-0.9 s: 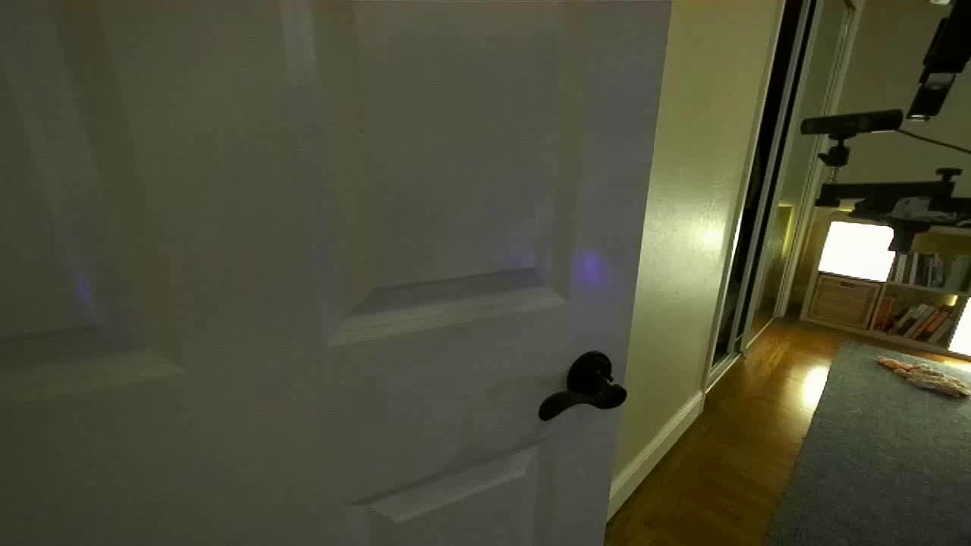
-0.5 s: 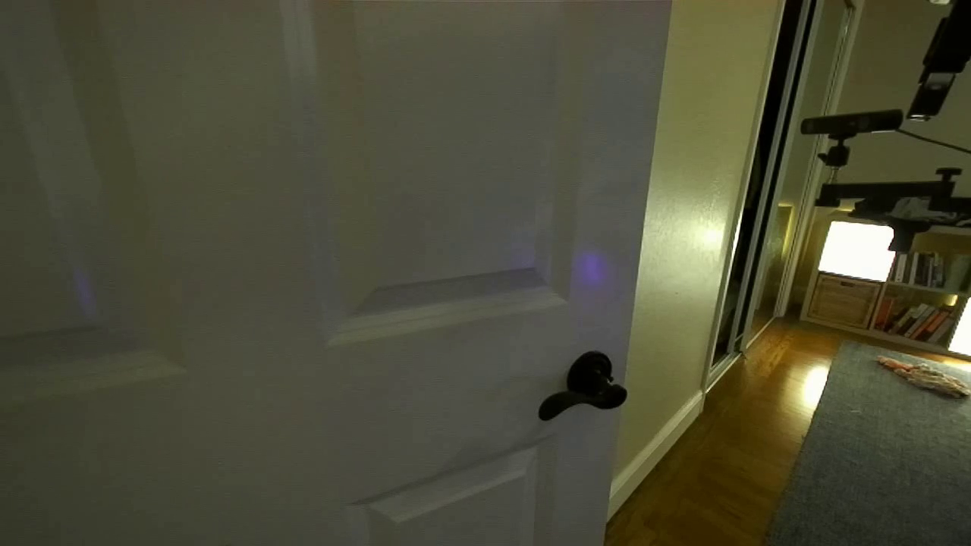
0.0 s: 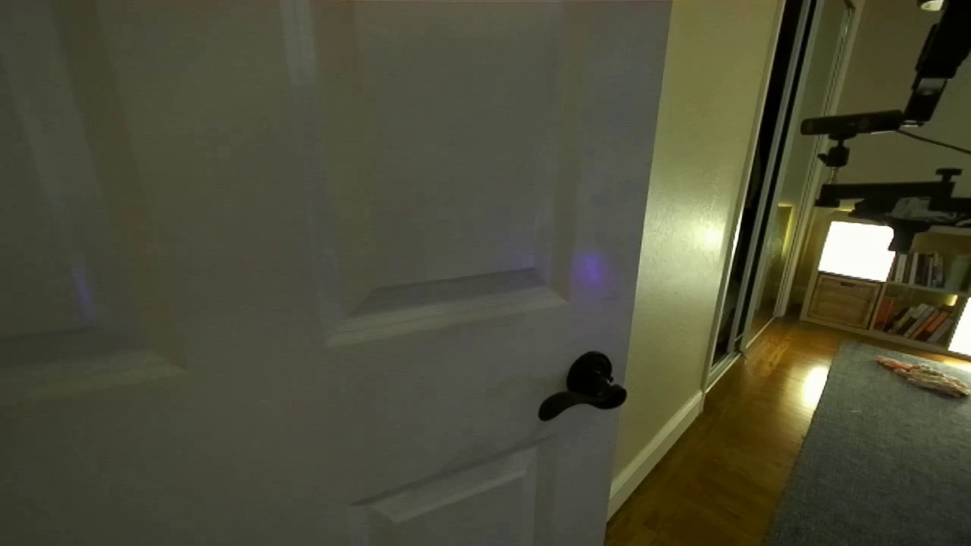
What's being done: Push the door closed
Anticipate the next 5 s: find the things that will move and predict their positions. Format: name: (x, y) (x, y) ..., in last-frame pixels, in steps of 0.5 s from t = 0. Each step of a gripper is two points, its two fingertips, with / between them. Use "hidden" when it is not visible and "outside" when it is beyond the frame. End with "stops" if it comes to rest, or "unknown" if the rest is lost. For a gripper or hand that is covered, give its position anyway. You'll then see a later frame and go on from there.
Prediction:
white paneled door: (316, 267) (316, 267) (316, 267) (316, 267) (315, 267) (310, 267) (296, 267) (280, 267) (264, 268) (259, 269) (254, 270)
gripper: (910, 125)/(914, 123) (851, 178)/(833, 177) (769, 201)/(747, 200) (699, 176)/(675, 170) (635, 140)/(614, 131) (600, 140)/(593, 137) (581, 135)/(578, 135) (556, 145)/(554, 145) (524, 142)/(522, 142) (502, 140)/(500, 139) (493, 140)/(491, 140)

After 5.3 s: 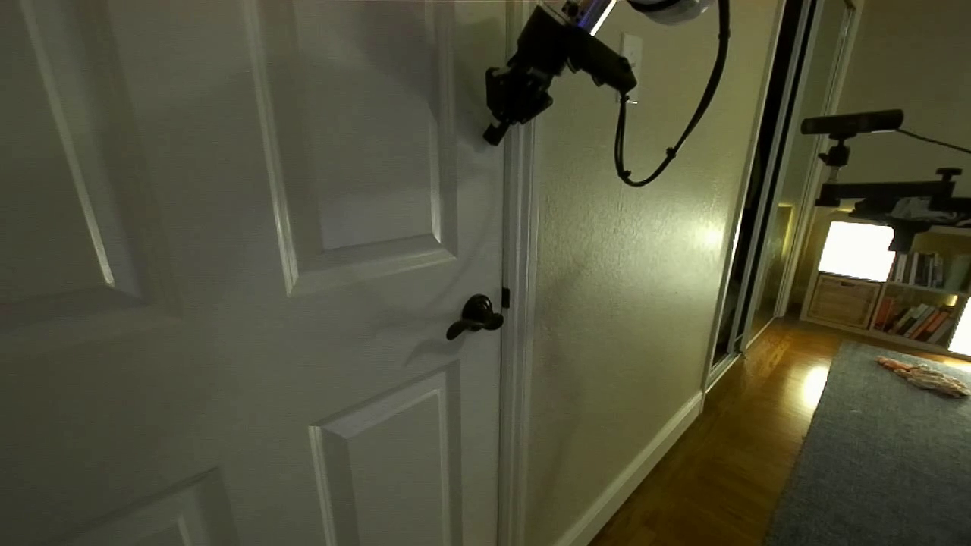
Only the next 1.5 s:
gripper: (491, 141)/(489, 140) (499, 151)/(492, 150) (564, 153)/(544, 150) (683, 147)/(667, 142)

